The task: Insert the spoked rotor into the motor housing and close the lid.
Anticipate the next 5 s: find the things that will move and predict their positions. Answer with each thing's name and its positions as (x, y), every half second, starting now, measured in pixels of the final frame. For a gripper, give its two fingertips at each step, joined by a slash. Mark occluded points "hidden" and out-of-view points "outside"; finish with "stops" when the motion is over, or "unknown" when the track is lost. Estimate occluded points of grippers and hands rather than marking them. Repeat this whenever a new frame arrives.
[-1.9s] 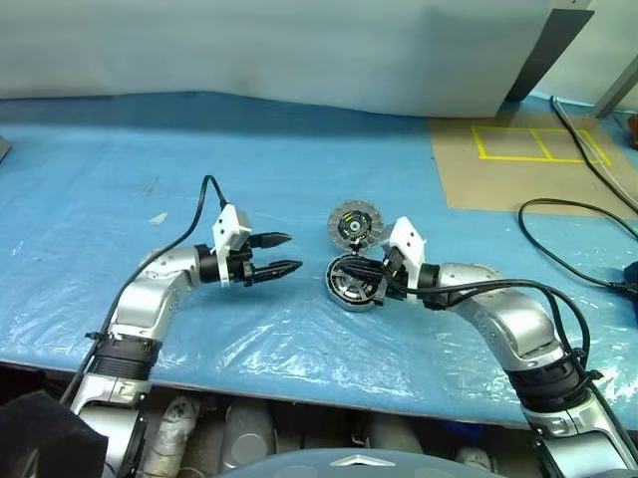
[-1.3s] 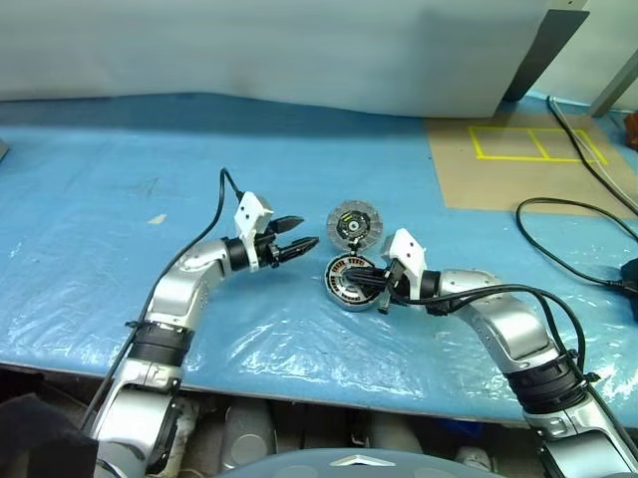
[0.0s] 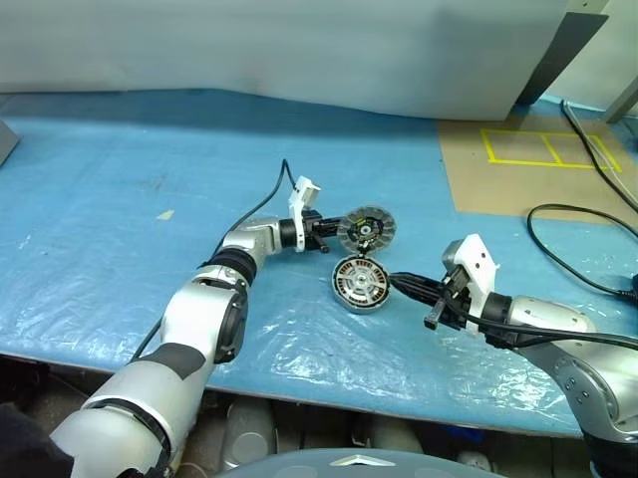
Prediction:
round metal motor housing: (361, 285) (364, 286) (366, 287) (365, 287) (361, 286) (358, 284) (353, 277) (348, 268) stops
round metal lid: (366, 230) (375, 258) (378, 281) (376, 281) (373, 281) (364, 278) (355, 271) (350, 262) (347, 261) (349, 262) (352, 263)
left gripper: (357, 224)/(354, 221) (374, 253)/(371, 249) (370, 278)/(368, 274) (349, 273)/(347, 269) (325, 276)/(324, 273) (318, 274)/(317, 271) (318, 272)/(317, 269) (319, 268)/(317, 266) (310, 271)/(308, 268) stops
right gripper: (388, 278)/(391, 276) (410, 284)/(413, 282) (426, 279)/(429, 277) (392, 270)/(401, 257) (365, 287)/(380, 254) (351, 290)/(365, 254) (341, 278)/(354, 249) (334, 268)/(350, 242) stops

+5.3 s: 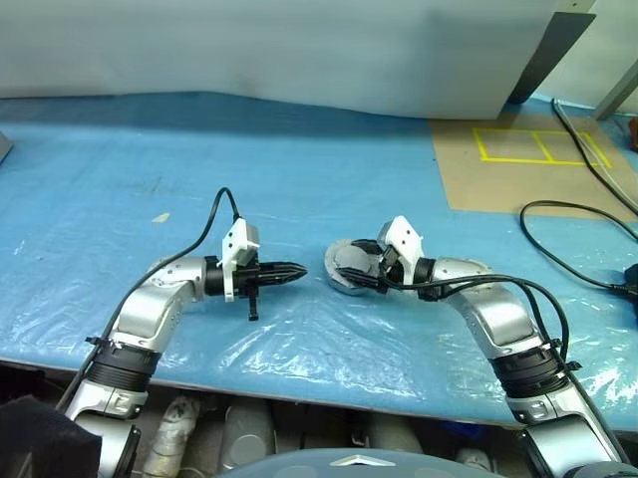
round metal motor housing: (352, 269) (354, 269) (356, 269) (360, 270) (359, 270) (362, 271) (366, 271) (370, 273) (375, 274) (382, 268) (370, 266)
round metal lid: (353, 263) (354, 263) (356, 263) (361, 264) (360, 264) (363, 265) (367, 265) (371, 267) (376, 268) (383, 262) (372, 260)
left gripper: (308, 271)/(306, 268) (309, 271)/(307, 268) (311, 271)/(310, 268) (314, 271)/(312, 268) (304, 278)/(303, 276) (307, 277)/(305, 274) (310, 275)/(308, 272) (313, 272)/(311, 269) (317, 271)/(316, 268) (322, 266)/(321, 264) (340, 254)/(338, 252)
right gripper: (335, 269)/(351, 243) (338, 269)/(352, 242) (340, 265)/(355, 241) (346, 268)/(359, 242) (344, 272)/(358, 244) (347, 272)/(360, 245) (350, 271)/(364, 245) (354, 271)/(369, 247) (360, 275)/(374, 248) (365, 268)/(382, 243) (353, 265)/(372, 241)

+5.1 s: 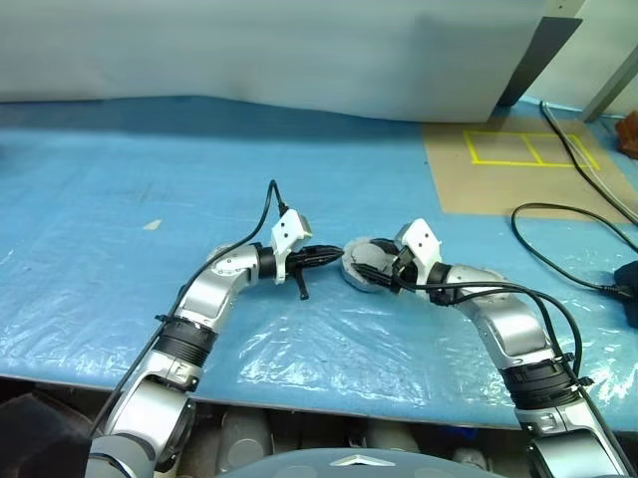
round metal motor housing: (368, 266) (367, 265) (370, 269) (371, 268) (373, 268) (375, 269) (377, 270) (380, 271) (383, 272) (387, 272) (390, 273)
round metal lid: (370, 260) (368, 260) (371, 263) (372, 263) (374, 263) (375, 263) (378, 264) (380, 265) (383, 266) (387, 266) (390, 267)
left gripper: (344, 252)/(342, 250) (349, 265)/(347, 262) (349, 259)/(347, 257) (351, 262)/(349, 259) (354, 262)/(352, 260) (346, 260)/(344, 257) (335, 259)/(333, 257) (323, 257)/(321, 255) (341, 259)/(340, 257) (360, 261)/(358, 259) (375, 263)/(373, 261)
right gripper: (351, 264)/(370, 241) (349, 265)/(368, 241) (352, 270)/(369, 245) (351, 271)/(372, 243) (350, 273)/(375, 241) (364, 262)/(386, 241) (386, 262)/(399, 256) (405, 261)/(410, 267) (402, 259)/(407, 266) (399, 257)/(405, 265) (401, 265)/(407, 275)

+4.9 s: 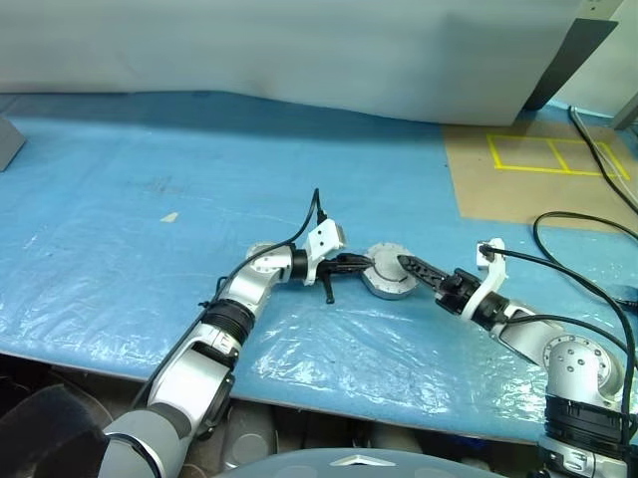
round metal motor housing: (390, 273) (387, 271) (383, 268) (378, 261) (377, 255) (360, 219) (348, 211) (343, 207) (344, 208) (342, 210) (338, 213)
round metal lid: (390, 267) (387, 265) (384, 262) (378, 255) (377, 251) (360, 216) (348, 208) (343, 204) (344, 206) (342, 208) (337, 211)
left gripper: (375, 263)/(373, 261) (372, 260)/(370, 258) (368, 256)/(366, 254) (362, 251)/(360, 249) (364, 247)/(362, 245) (322, 220)/(317, 225) (305, 218)/(299, 229) (336, 205)/(328, 220) (362, 196)/(352, 212) (352, 192)/(345, 206) (346, 196)/(339, 208)
right gripper: (397, 256)/(403, 264) (396, 268)/(401, 278) (389, 271)/(394, 282) (387, 268)/(392, 280) (382, 268)/(387, 278) (368, 236)/(374, 248) (357, 229)/(363, 242) (352, 225)/(359, 237) (353, 226)/(359, 238) (351, 227)/(357, 240) (345, 231)/(352, 242)

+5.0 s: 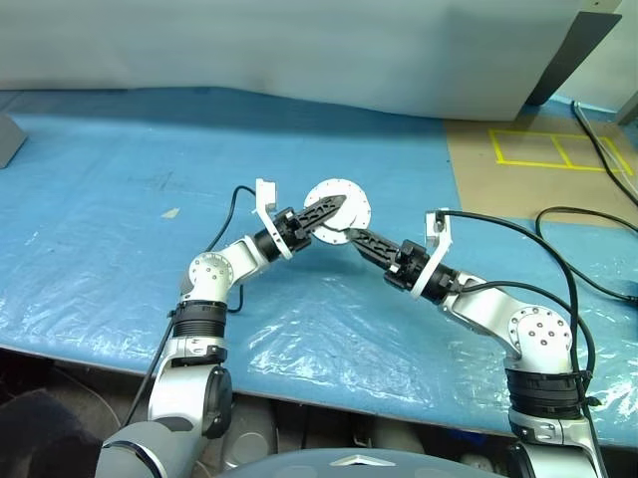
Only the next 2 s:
round metal motor housing: (338, 213) (302, 186) (230, 193) (157, 200) (130, 196)
round metal lid: (337, 211) (301, 183) (228, 189) (155, 195) (128, 189)
left gripper: (346, 196)/(339, 208) (309, 169)/(304, 181) (229, 179)/(239, 185) (148, 189)/(174, 189) (114, 186)/(151, 185)

